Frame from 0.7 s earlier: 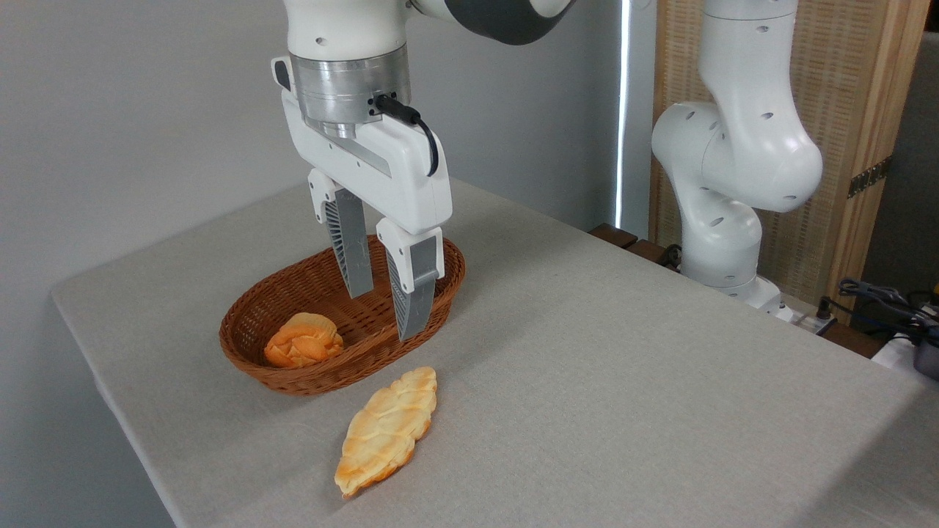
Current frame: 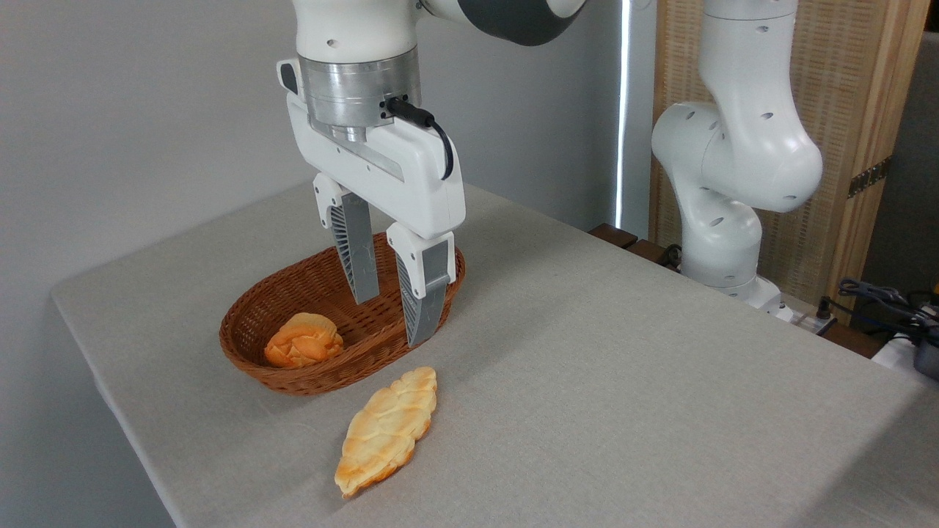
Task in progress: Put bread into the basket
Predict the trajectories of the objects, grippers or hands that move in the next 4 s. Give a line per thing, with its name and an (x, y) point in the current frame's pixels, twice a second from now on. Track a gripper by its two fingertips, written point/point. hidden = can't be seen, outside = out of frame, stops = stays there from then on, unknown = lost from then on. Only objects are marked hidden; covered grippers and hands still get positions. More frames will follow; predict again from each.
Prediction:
long pale braided bread: (387, 430) (387, 430) (387, 430) (390, 432) (401, 429) (405, 428) (395, 405) (351, 298) (355, 298)
robot gripper: (362, 304)/(412, 346) (358, 334)/(418, 371) (327, 391)/(393, 420) (330, 419)/(394, 445) (353, 431)/(411, 462) (364, 436)/(410, 466) (358, 412)/(393, 441) (313, 298)/(345, 326) (322, 280)/(352, 304)

